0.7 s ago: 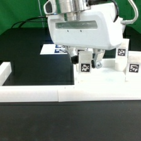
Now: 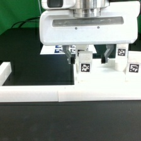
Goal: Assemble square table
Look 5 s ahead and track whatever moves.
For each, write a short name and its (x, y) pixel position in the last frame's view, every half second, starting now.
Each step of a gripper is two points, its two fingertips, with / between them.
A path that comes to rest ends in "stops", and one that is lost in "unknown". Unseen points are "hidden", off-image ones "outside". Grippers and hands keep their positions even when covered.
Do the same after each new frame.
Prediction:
gripper: (75, 63)/(101, 63) (81, 63)/(94, 64) (83, 62)/(89, 66) (83, 62)/(88, 66) (72, 63)/(96, 67) (75, 64)/(104, 63) (82, 63)/(94, 64) (84, 62)/(89, 66) (84, 62)/(88, 67) (71, 64)/(94, 68) (72, 64)/(99, 65)

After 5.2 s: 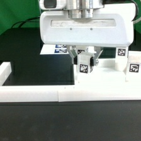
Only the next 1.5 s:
gripper: (76, 64)/(94, 65) (80, 63)/(88, 66) (84, 63)/(82, 67) (84, 63)/(82, 67)

